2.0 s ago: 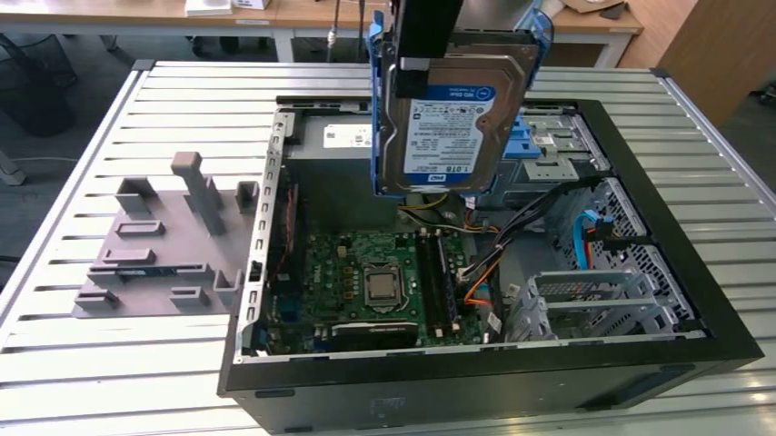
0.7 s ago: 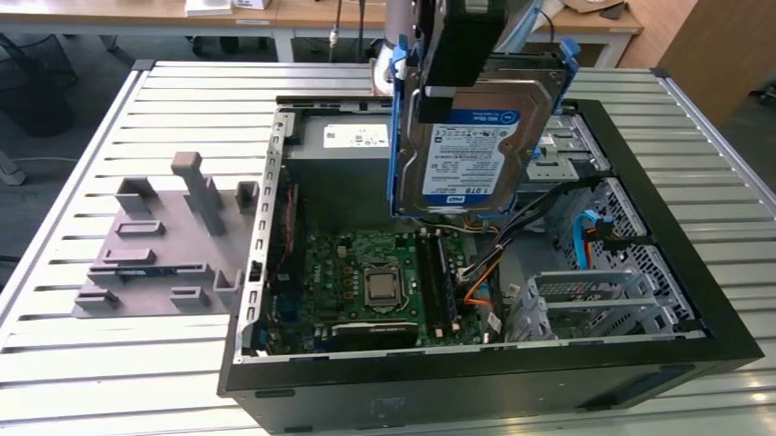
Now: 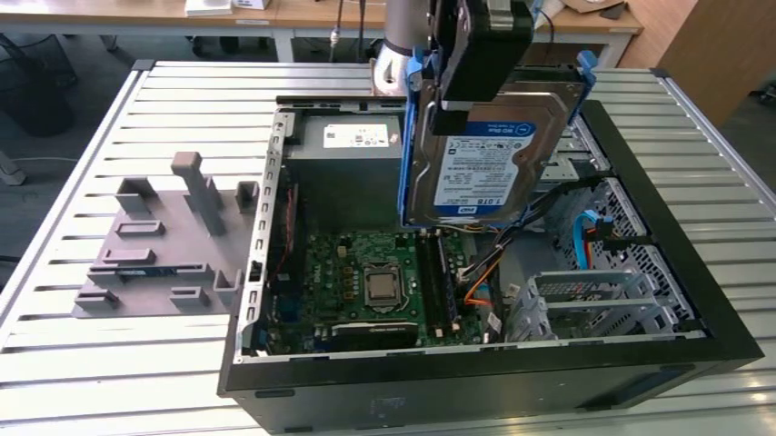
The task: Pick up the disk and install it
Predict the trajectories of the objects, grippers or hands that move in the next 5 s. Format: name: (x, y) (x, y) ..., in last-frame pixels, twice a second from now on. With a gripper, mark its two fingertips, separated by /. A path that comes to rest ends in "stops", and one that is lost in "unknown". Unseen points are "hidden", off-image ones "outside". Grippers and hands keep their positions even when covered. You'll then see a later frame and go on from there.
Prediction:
hard disk in blue caddy: (486, 147) (490, 151) (492, 154) (495, 163) (504, 173) (520, 180) (532, 187) (543, 194) (553, 201) (568, 205) (582, 209)
gripper: (438, 106)/(443, 131) (442, 113)/(447, 138) (442, 113)/(447, 139) (444, 122)/(449, 149) (450, 135)/(455, 163) (466, 140)/(473, 168) (485, 144)/(493, 173) (494, 153)/(502, 182) (502, 162)/(511, 193) (519, 166)/(529, 197) (537, 170)/(548, 200)

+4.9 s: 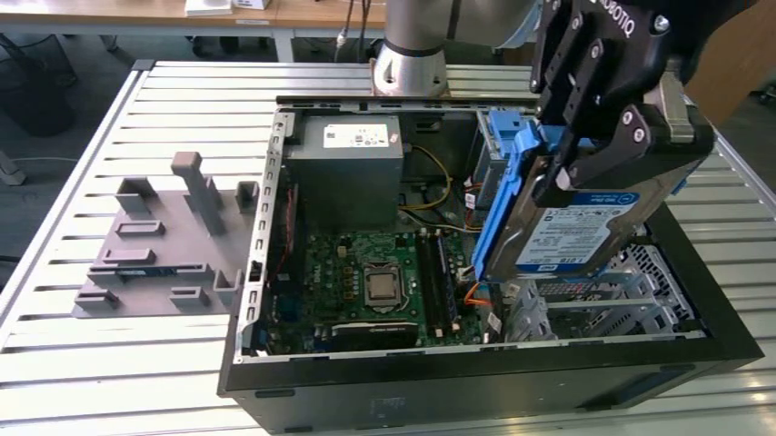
hard disk in blue caddy: (580, 208) (590, 212) (597, 214) (600, 216) (607, 217) (614, 218) (620, 219) (627, 220) (634, 222) (640, 224) (646, 225)
gripper: (534, 169)/(545, 199) (548, 174)/(560, 204) (552, 176)/(564, 206) (556, 178)/(569, 208) (566, 180)/(580, 210) (578, 182)/(592, 211) (585, 183)/(599, 212) (587, 183)/(601, 212) (595, 184)/(610, 213) (603, 186)/(618, 215) (609, 188)/(625, 217)

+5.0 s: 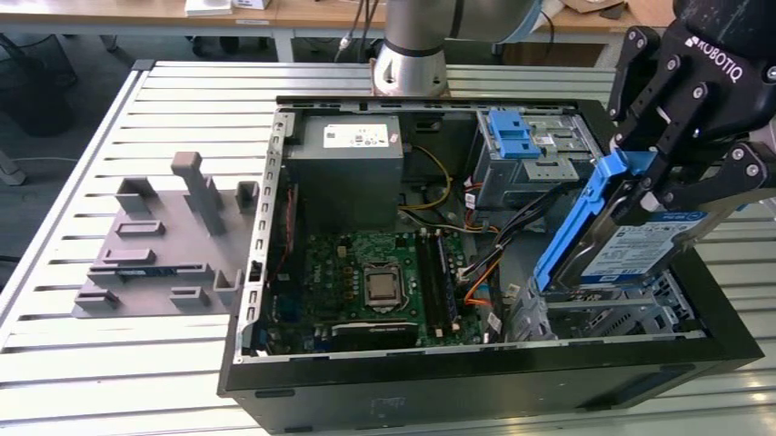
hard disk in blue caddy: (646, 225) (648, 225) (649, 227) (649, 230) (647, 233) (645, 235) (642, 238) (639, 240) (637, 243) (635, 245) (633, 248)
gripper: (609, 188)/(625, 217) (612, 188)/(628, 217) (614, 189)/(630, 218) (615, 191)/(631, 220) (614, 194)/(629, 223) (612, 197)/(627, 225) (610, 200)/(625, 228) (609, 202)/(624, 231) (608, 205)/(622, 233) stops

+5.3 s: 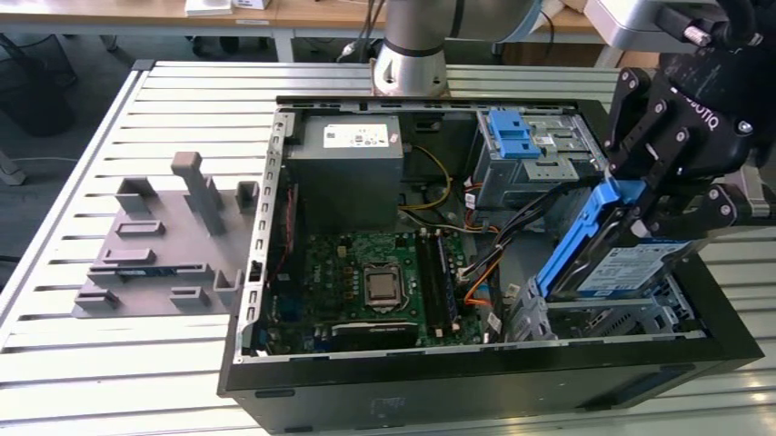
hard disk in blue caddy: (632, 249) (629, 252) (627, 255) (624, 257) (621, 260) (619, 263) (616, 266) (614, 269) (612, 272) (610, 274) (607, 276)
gripper: (606, 212)/(620, 240) (604, 215)/(618, 242) (602, 218)/(616, 245) (600, 221)/(613, 249) (598, 224)/(611, 252) (595, 228)/(608, 255) (593, 231)/(605, 258) (591, 234)/(603, 261) (589, 237)/(600, 264) (587, 240)/(598, 267) (585, 242)/(596, 269)

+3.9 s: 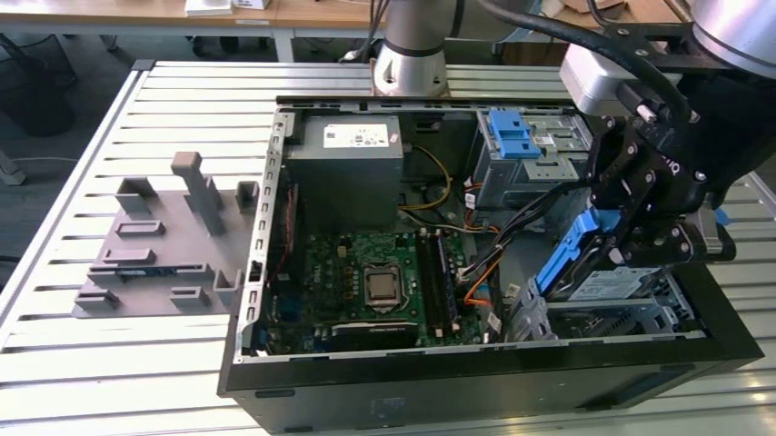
hard disk in blue caddy: (612, 271) (610, 274) (608, 276) (606, 278) (604, 280) (602, 282) (600, 285) (598, 287) (597, 288) (596, 289) (591, 296)
gripper: (589, 236)/(601, 263) (587, 239)/(599, 266) (585, 242)/(596, 269) (583, 245)/(594, 271) (581, 247)/(592, 274) (580, 249)/(590, 276) (578, 252)/(588, 278) (576, 254)/(587, 280) stops

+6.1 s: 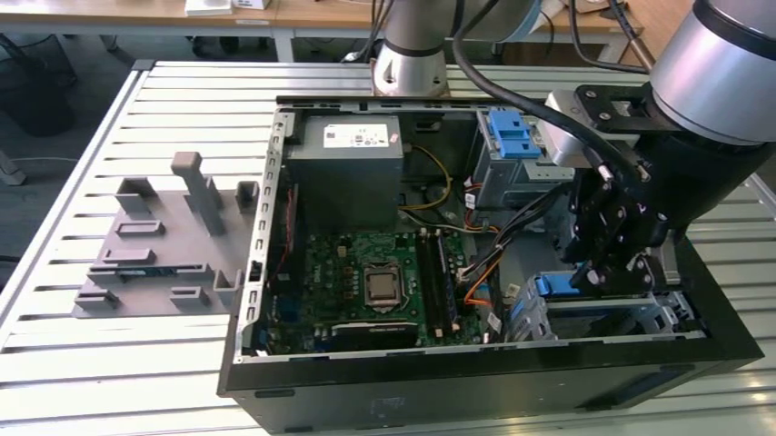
gripper: (572, 258)/(583, 286) (575, 267)/(579, 277) (577, 272)/(578, 272) (577, 272)/(577, 272) (576, 273)/(577, 273) (576, 273)/(577, 273) (577, 273)/(577, 273) (583, 272)/(583, 273) (588, 272)/(588, 272) (590, 270)/(590, 270) (596, 269)/(596, 270)

